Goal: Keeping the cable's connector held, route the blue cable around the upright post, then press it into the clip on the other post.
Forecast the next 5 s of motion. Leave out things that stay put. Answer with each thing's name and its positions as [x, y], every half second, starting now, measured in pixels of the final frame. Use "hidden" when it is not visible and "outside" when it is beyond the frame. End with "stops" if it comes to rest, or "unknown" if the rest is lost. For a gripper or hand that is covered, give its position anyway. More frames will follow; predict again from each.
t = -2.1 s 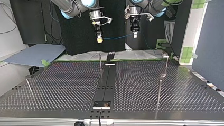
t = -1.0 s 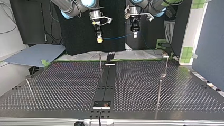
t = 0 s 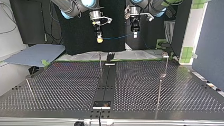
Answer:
robot's right gripper: [100, 40] [100, 40] [100, 40] [100, 40] [100, 40] [100, 40] [100, 40] [101, 37] [101, 32] [105, 36] [105, 43]

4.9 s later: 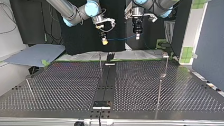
blue cable with connector: [132, 37] [134, 44] [136, 53] [139, 62] [143, 70] [145, 78] [147, 84] [149, 88] [147, 88] [146, 87] [144, 85]
robot's left gripper: [137, 38] [140, 45] [148, 54] [158, 63] [169, 76] [178, 87] [178, 93] [182, 96] [173, 93] [167, 92] [166, 89]
robot's right gripper: [105, 41] [105, 50] [105, 58] [104, 66] [107, 71] [107, 77] [110, 84] [113, 89] [114, 86] [113, 78] [111, 72]

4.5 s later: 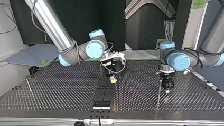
blue cable with connector: [146, 87] [144, 85] [143, 82] [141, 79] [139, 79] [138, 79] [137, 79] [136, 79] stops
robot's left gripper: [167, 92] [166, 89] [164, 87] [161, 86] [161, 86] [161, 85] [162, 85] [161, 85] [162, 85] stops
robot's right gripper: [113, 78] [111, 72] [111, 69] [110, 62] [108, 54] [105, 50] [100, 44] [94, 44] [93, 45] [90, 47] [89, 48]

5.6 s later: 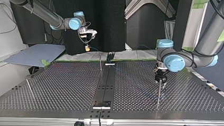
robot's left gripper: [160, 85] [163, 81] [167, 80] [168, 80] [168, 82] [166, 79] [164, 76] [166, 77] [166, 74] stops

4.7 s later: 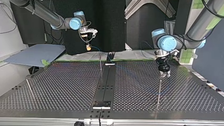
robot's left gripper: [165, 75] [164, 71] [164, 70] [161, 70] [160, 69] [159, 69] [158, 69] [158, 67] [159, 66] stops
robot's right gripper: [89, 47] [89, 47] [89, 47] [87, 49] [85, 54] [86, 51] stops

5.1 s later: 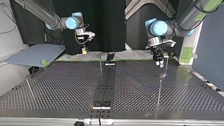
robot's left gripper: [160, 65] [159, 65] [158, 66] [158, 67] [163, 65] [164, 67] [166, 67] [165, 68] [162, 65] [161, 64] [157, 63]

